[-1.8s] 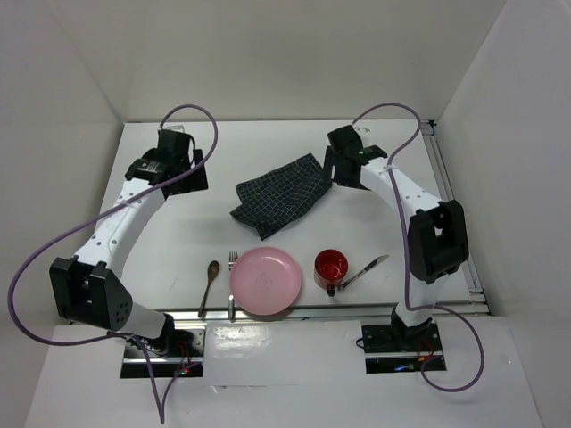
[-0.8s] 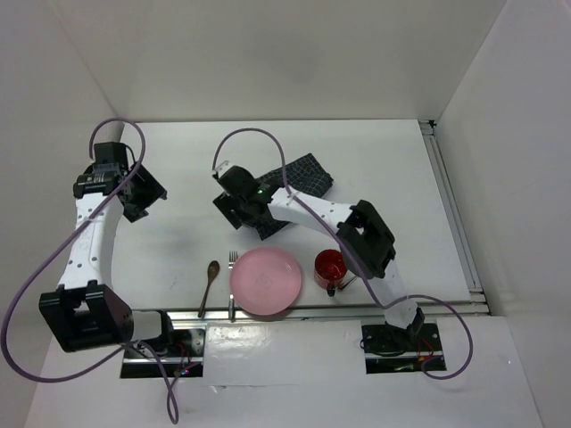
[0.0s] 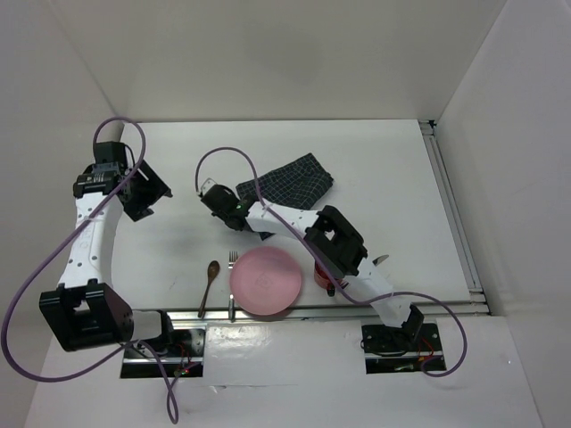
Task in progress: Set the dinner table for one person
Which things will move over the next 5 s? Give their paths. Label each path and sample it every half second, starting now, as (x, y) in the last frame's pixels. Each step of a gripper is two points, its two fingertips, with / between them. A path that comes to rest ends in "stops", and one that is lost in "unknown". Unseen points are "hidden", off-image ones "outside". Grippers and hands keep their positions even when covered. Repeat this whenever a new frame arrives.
dark checked cloth placemat: (282, 194) (284, 193) (285, 197) (297, 190) (285, 164) (281, 179) (283, 163) (276, 171) (268, 191) stops
robot's left gripper: (152, 211)/(170, 194) (205, 198)/(221, 185) (233, 205)/(247, 197) (246, 194)/(246, 194) (210, 125)/(210, 125) (212, 171)/(212, 171) (207, 104)/(207, 104) (201, 168)/(207, 161) (204, 190)/(214, 185) (199, 202)/(209, 197) (206, 214)/(214, 210)
robot's right gripper: (242, 215)/(242, 215) (270, 175)/(270, 175) (285, 194)/(285, 194) (298, 183)/(298, 183) (342, 137)/(342, 137) (346, 170)/(346, 170) (338, 117)/(338, 117) (341, 185)/(357, 198) (345, 179)/(350, 182) (315, 201)/(328, 204) (328, 210)/(328, 210)

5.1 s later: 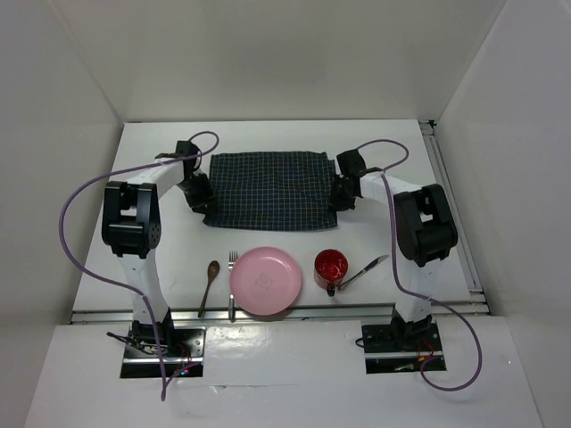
dark checked cloth placemat: (271, 191) (283, 194) stops
red mug: (330, 269) (330, 269) (330, 269) (330, 269) (329, 269) (326, 215) (325, 166) (327, 165) (331, 163) stops
robot's left gripper: (210, 214)/(217, 210) (220, 217)/(229, 214) (206, 196)/(226, 188) (204, 189)/(223, 183) (207, 198)/(226, 193) (211, 199)/(229, 194) (217, 211)/(236, 207) (216, 231)/(236, 230) (216, 268)/(237, 266) (224, 289)/(237, 286) (228, 282)/(237, 279)
robot's right gripper: (332, 210)/(332, 210) (343, 213)/(343, 213) (337, 184)/(363, 193) (336, 247)/(363, 258) (334, 269)/(349, 275) (344, 228)/(346, 229) (338, 161)/(340, 162) (341, 168)/(343, 169) (333, 165)/(356, 174) (339, 142)/(366, 154) (344, 147)/(371, 158)

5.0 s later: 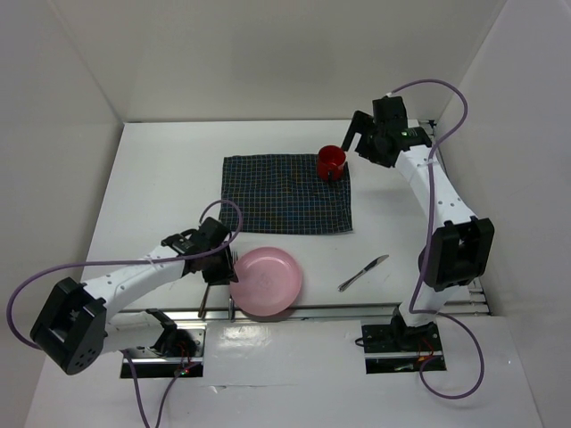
pink plate: (265, 281) (267, 283) (268, 284) (276, 250) (285, 188) stops
wooden spoon: (209, 287) (209, 287) (209, 287) (209, 287) (209, 287) (209, 287) (209, 287) (209, 287) (209, 287) (207, 283) (202, 273)
robot's left gripper: (228, 282)/(237, 279) (221, 283)/(240, 277) (230, 283)/(239, 280) (238, 264)/(239, 264) (251, 192)/(252, 192) (257, 191)/(258, 191) (250, 198)/(266, 193) (213, 225)/(228, 220) (197, 286)/(213, 278) (201, 290)/(216, 283) (202, 279)/(202, 279)
robot's right gripper: (344, 148)/(372, 159) (345, 153)/(373, 164) (345, 156)/(372, 167) (347, 158)/(374, 169) (373, 167)/(403, 180) (383, 178)/(413, 192) (382, 181)/(412, 194) (374, 190)/(404, 202) (370, 191)/(399, 203) stops

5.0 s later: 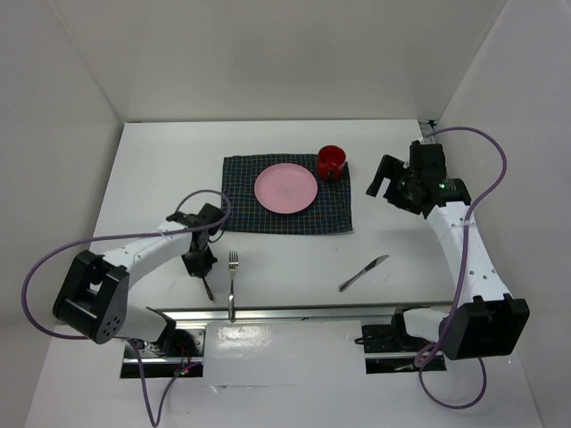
wooden spoon: (202, 273) (253, 215) (309, 203) (325, 202) (324, 207) stops
metal fork: (232, 284) (232, 284) (232, 284) (232, 284) (232, 284) (232, 284) (232, 284) (232, 284) (233, 264) (235, 227) (240, 197)
robot's left gripper: (202, 275)/(202, 275) (245, 214)/(245, 214) (317, 207)/(317, 207) (325, 204)/(325, 204) (323, 211)/(323, 211) (319, 209)/(329, 207) (299, 233)/(308, 233) (217, 285)/(239, 283) (224, 291)/(236, 289) (235, 240)/(235, 240) (246, 193)/(246, 193)
robot's right gripper: (368, 191)/(397, 203) (370, 190)/(399, 203) (379, 188)/(408, 201) (383, 190)/(413, 204) (384, 192)/(414, 205) (384, 192)/(414, 205) (382, 191)/(413, 204) (373, 189)/(402, 201) (372, 189)/(400, 201) (370, 189)/(398, 201) (368, 189)/(395, 202)

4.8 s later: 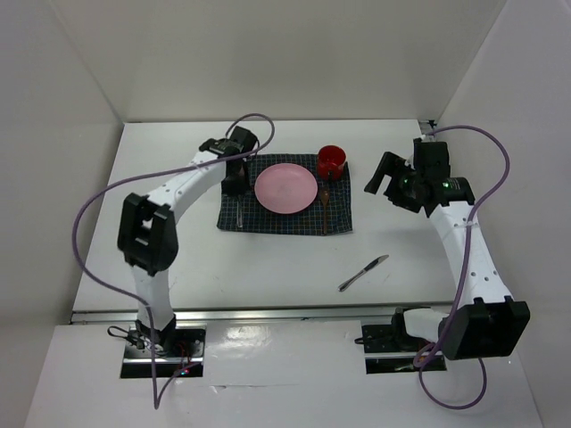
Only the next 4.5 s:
metal table knife: (364, 272) (364, 272) (364, 272) (364, 272) (364, 272) (363, 266) (349, 223) (336, 209) stops
robot's left gripper: (240, 199)/(240, 199) (246, 196)/(246, 196) (242, 195)/(247, 195) (223, 155)/(230, 155) (228, 162)/(235, 162) (228, 162)/(235, 162) (221, 160)/(227, 159) (211, 159)/(217, 158) (206, 163)/(213, 162) (207, 164)/(213, 163)
robot's right gripper: (367, 188)/(394, 201) (371, 200)/(399, 213) (367, 227)/(390, 245) (361, 250)/(380, 269) (345, 269)/(364, 284) (351, 275)/(354, 277) (348, 229)/(352, 230) (331, 215)/(335, 215) (332, 217)/(336, 217) (330, 210)/(356, 211)

